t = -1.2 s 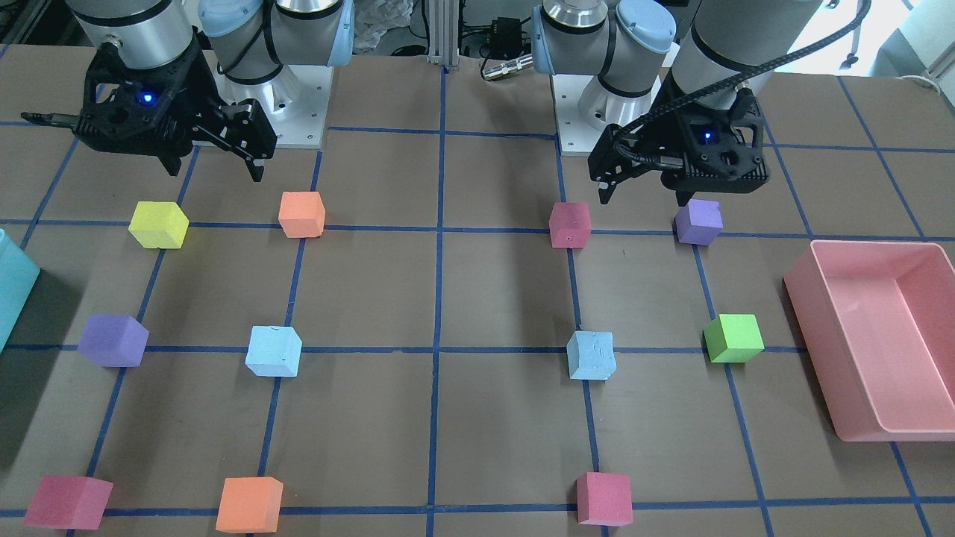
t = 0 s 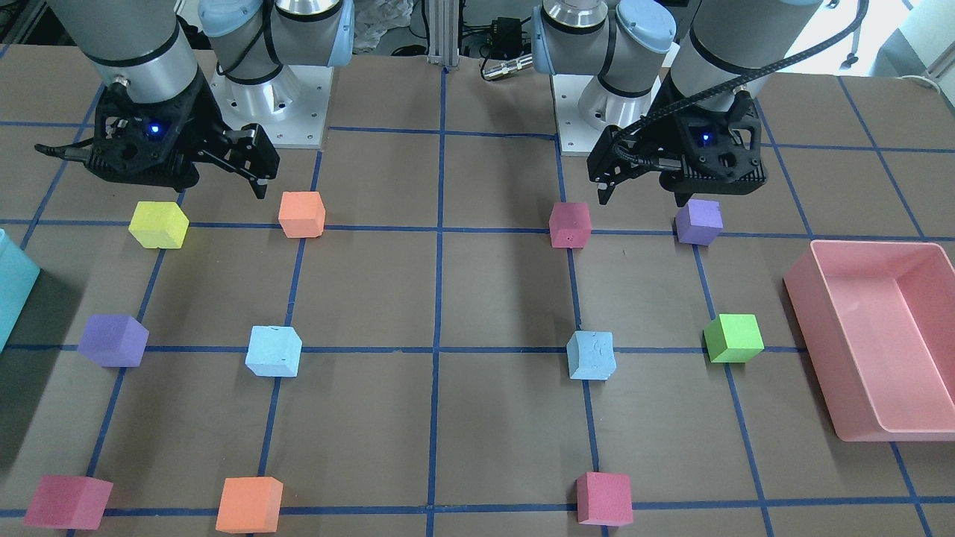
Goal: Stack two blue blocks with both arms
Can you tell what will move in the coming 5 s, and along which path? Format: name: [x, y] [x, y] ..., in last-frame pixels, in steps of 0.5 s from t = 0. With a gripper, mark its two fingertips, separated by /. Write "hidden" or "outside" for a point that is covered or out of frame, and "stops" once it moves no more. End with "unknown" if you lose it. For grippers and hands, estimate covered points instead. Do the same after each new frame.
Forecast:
light blue block: [273, 351] [273, 351] [273, 351] [273, 351] [273, 351] [306, 351] [363, 352] [420, 353] [435, 354] stops
light blue block: [591, 355] [591, 355] [591, 355] [591, 355] [591, 355] [591, 355] [591, 355] [591, 355] [586, 358] [577, 363] [560, 356]
robot's left gripper: [673, 204]/[603, 201] [663, 248]/[597, 245] [643, 330]/[583, 329] [628, 347]/[573, 346] [619, 352]/[566, 351] [615, 352]/[563, 351] [612, 353]/[564, 352] [603, 356]/[573, 356] [611, 364]/[580, 363] [595, 362]/[566, 361] [582, 353]/[552, 350]
robot's right gripper: [261, 196]/[188, 190] [265, 276]/[196, 270] [282, 349]/[219, 345] [298, 337]/[241, 334] [296, 345]/[249, 342] [297, 349]/[263, 346] [370, 345]/[336, 339] [439, 345]/[408, 340] [451, 344]/[421, 340] [457, 343]/[415, 338] [450, 345]/[394, 337]

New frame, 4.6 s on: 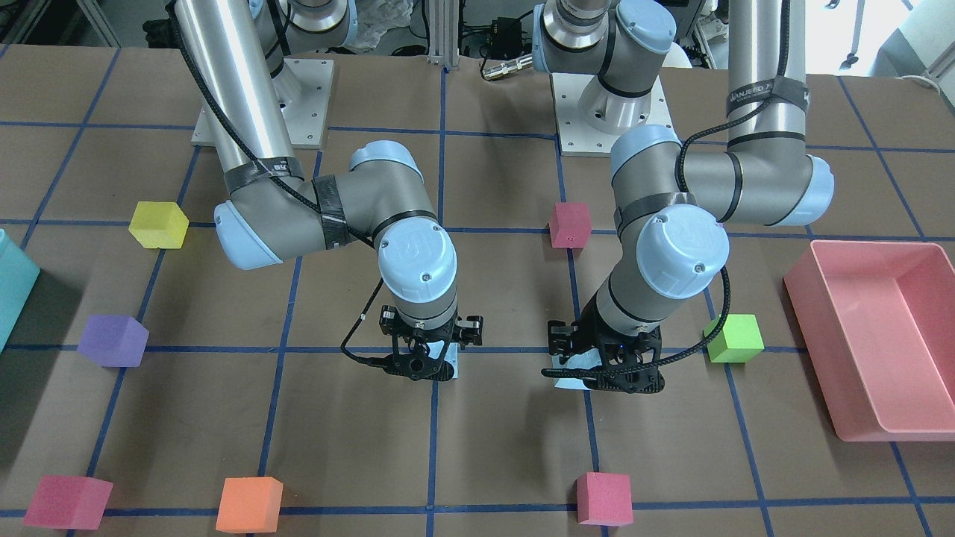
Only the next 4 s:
light blue block: [576, 364] [558, 354] [522, 348] [476, 343] [436, 339] stops
robot's left gripper: [592, 361]/[563, 359] [580, 351]/[549, 348] [535, 339]/[503, 338] [471, 337]/[440, 337] [451, 338]/[421, 337] [456, 337]/[415, 336] [485, 335]/[423, 333] [607, 294]/[539, 287] [689, 233]/[618, 227]
robot's right gripper: [459, 343]/[412, 337] [444, 345]/[387, 338] [339, 330]/[275, 319] [281, 246]/[210, 234] [277, 222]/[203, 212] [256, 224]/[180, 218] [244, 212]/[169, 205] [249, 190]/[175, 184] [251, 182]/[177, 177]

